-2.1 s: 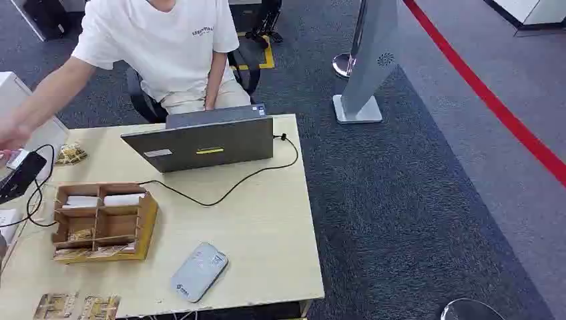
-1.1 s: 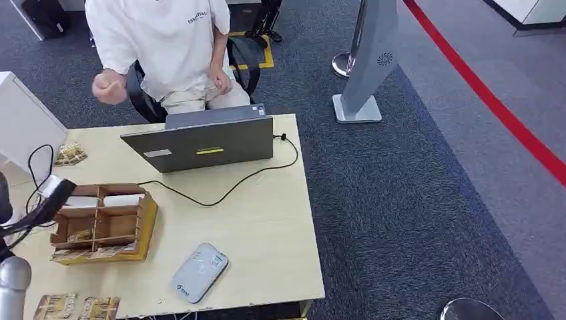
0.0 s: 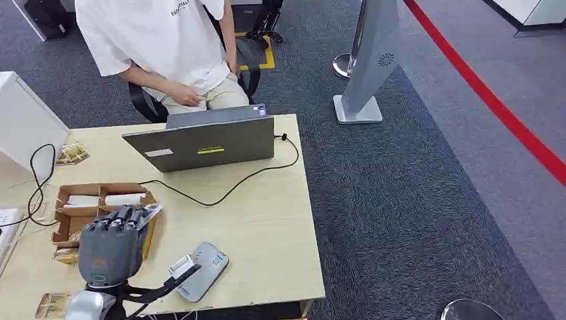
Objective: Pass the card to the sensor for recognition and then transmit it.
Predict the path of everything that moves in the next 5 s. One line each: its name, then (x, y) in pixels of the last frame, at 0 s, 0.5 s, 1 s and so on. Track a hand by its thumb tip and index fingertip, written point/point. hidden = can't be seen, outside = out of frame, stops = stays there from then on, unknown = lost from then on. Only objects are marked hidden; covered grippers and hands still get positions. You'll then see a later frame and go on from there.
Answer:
white ID card: (148, 216) (166, 229) (184, 242) (200, 254) (206, 261) (204, 266) (198, 266) (192, 254) (132, 148) (60, 102) (99, 126)
robot hand: (141, 221)/(142, 212) (160, 234)/(162, 226) (179, 247)/(182, 239) (196, 258)/(198, 251) (201, 265)/(203, 256) (200, 270)/(201, 261) (195, 271)/(195, 262) (189, 260)/(187, 250) (125, 155)/(125, 147) (55, 108)/(52, 95) (73, 135)/(69, 87)
human hand on the left: (201, 96)/(197, 103) (202, 95)/(198, 102) (203, 94)/(200, 102) (202, 95)/(198, 102) (192, 99)/(186, 108) (186, 98)/(180, 109) (183, 95)/(177, 107) (182, 97)/(175, 110) (181, 100)/(174, 112) stops
human hand on the right: (231, 69)/(235, 75) (226, 62)/(231, 69) (221, 55)/(226, 63) (218, 56)/(224, 64) (220, 91)/(230, 97) (215, 106)/(227, 111) (209, 108)/(219, 113) (212, 107)/(222, 112) (172, 74)/(163, 71) (73, 99)/(60, 99) (111, 113)/(105, 121)

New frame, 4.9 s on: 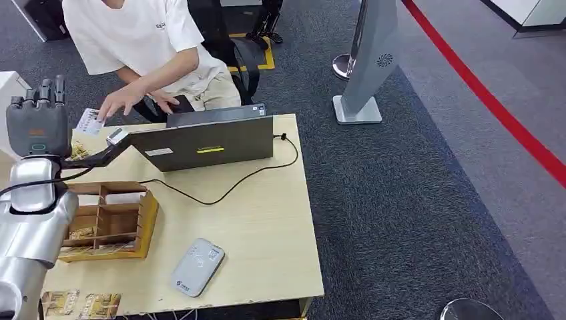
white ID card: (90, 121) (133, 143) stops
robot hand: (65, 124)/(60, 76) (104, 182)/(103, 133) (130, 267)/(134, 217) (124, 287)/(126, 234) (111, 297)/(108, 243) (102, 289)/(97, 237) (105, 274)/(99, 225) (110, 269)/(103, 220) (111, 265)/(103, 217) (107, 258)/(100, 230) (103, 254)/(102, 240)
human hand on the left: (178, 102)/(171, 112) (177, 101)/(171, 111) (188, 90)/(180, 104) (187, 91)/(181, 104) (190, 96)/(184, 108) (192, 101)/(186, 110) stops
human hand on the right: (104, 110)/(98, 119) (136, 122)/(134, 130) (145, 53)/(139, 48) (155, 63)/(148, 58) (163, 74)/(155, 69) (167, 81)/(159, 75) stops

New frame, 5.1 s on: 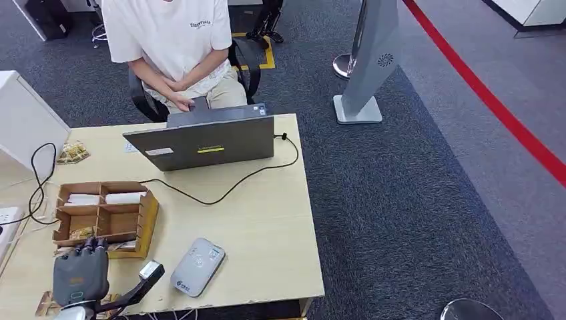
gold patterned card: (106, 248) (103, 239) (86, 177) (67, 127) (65, 111) (92, 117) (117, 128) (117, 134) stops
robot hand: (102, 253)/(103, 242) (96, 244)/(96, 234) (70, 183)/(70, 173) (57, 136)/(56, 126) (58, 118)/(55, 107) (69, 140)/(60, 107) (78, 162)/(63, 110) outside outside outside outside
human hand on the right: (170, 83)/(162, 79) (170, 83)/(162, 79) (171, 83)/(163, 79) (164, 71)/(159, 76) (103, 75)/(88, 84) (100, 88)/(92, 108) (125, 92)/(119, 108) (130, 75)/(123, 85) (134, 57)/(128, 65) stops

